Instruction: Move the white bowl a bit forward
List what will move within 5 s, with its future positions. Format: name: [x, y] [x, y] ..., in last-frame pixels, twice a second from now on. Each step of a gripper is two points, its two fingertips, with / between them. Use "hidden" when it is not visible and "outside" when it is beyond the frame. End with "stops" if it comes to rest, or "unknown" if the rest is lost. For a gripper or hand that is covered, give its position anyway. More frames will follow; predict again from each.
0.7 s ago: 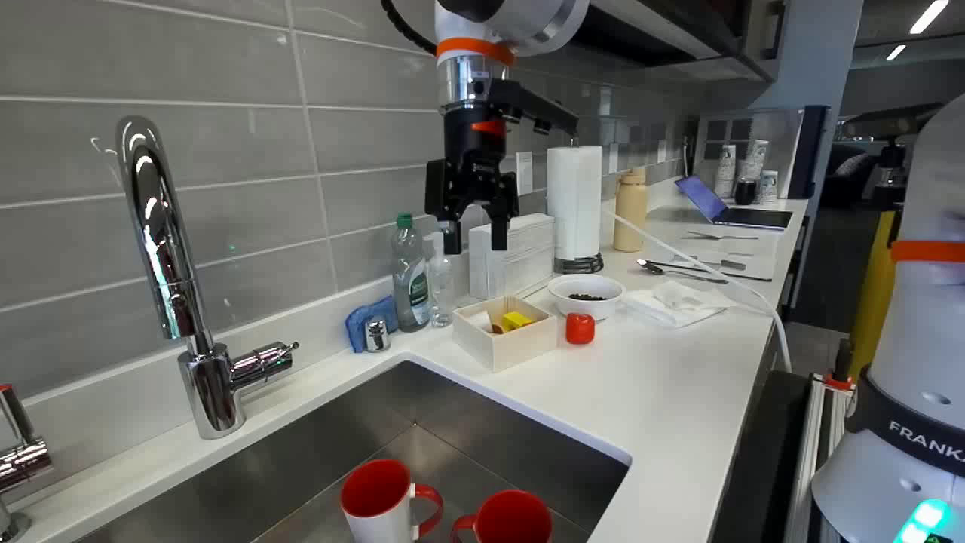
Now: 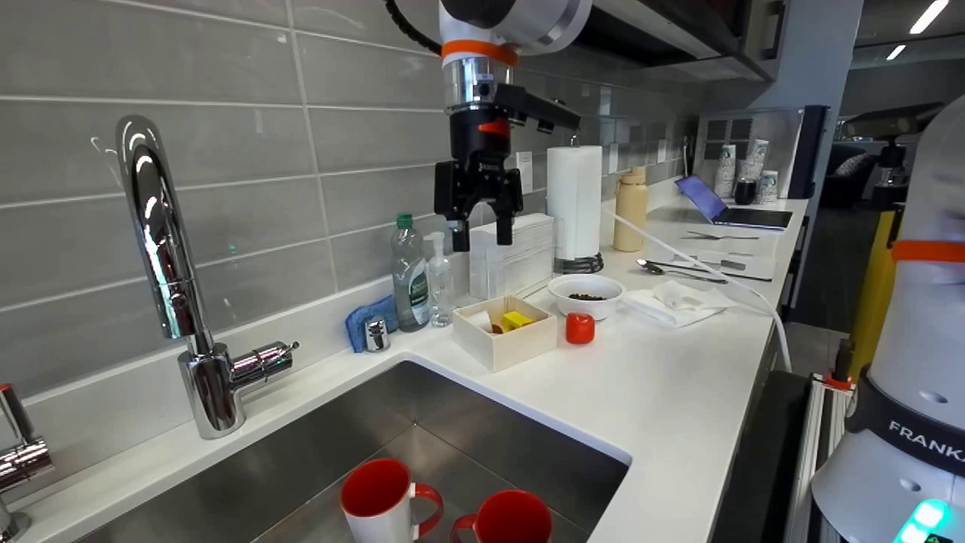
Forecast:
white bowl with dark contents: [585, 296] [585, 296] [585, 296] [585, 296] [585, 296] [585, 296] [585, 296] [586, 293] [587, 290] [602, 277] [632, 285]
gripper: [504, 245]/[465, 252] [523, 229]/[491, 241] [553, 234]/[526, 249] [579, 253]/[554, 271] [584, 274]/[561, 296] [580, 284]/[557, 307] [576, 298]/[564, 311] [571, 306]/[571, 306] [570, 300]/[570, 300] [583, 287]/[583, 287] [609, 296]/[609, 296]

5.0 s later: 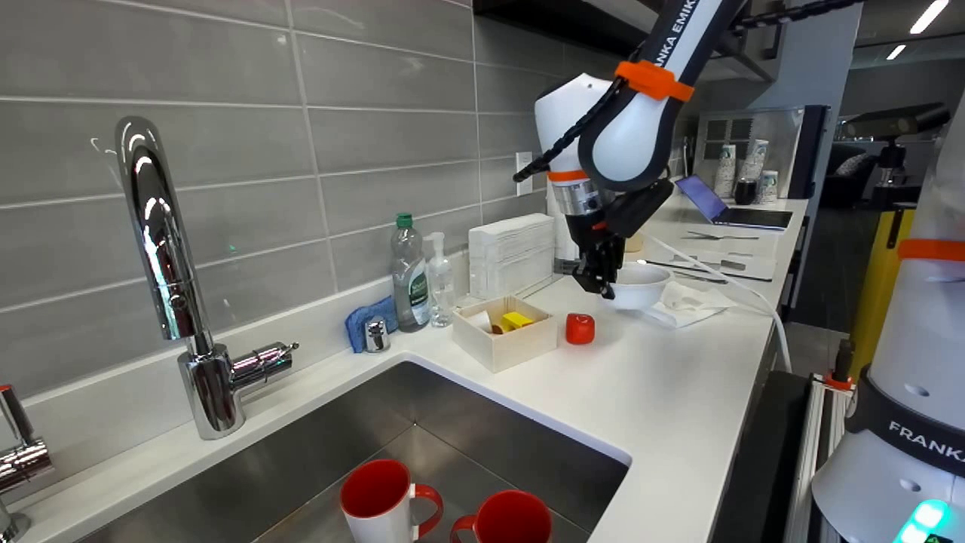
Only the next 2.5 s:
white bowl with dark contents: [632, 285] [638, 300] [644, 314] [649, 324] stops
gripper: [609, 296]/[609, 296] [621, 302]/[621, 302] [611, 318]/[611, 318] [623, 337]/[623, 337] [633, 332]/[618, 347] [634, 291]/[606, 319]

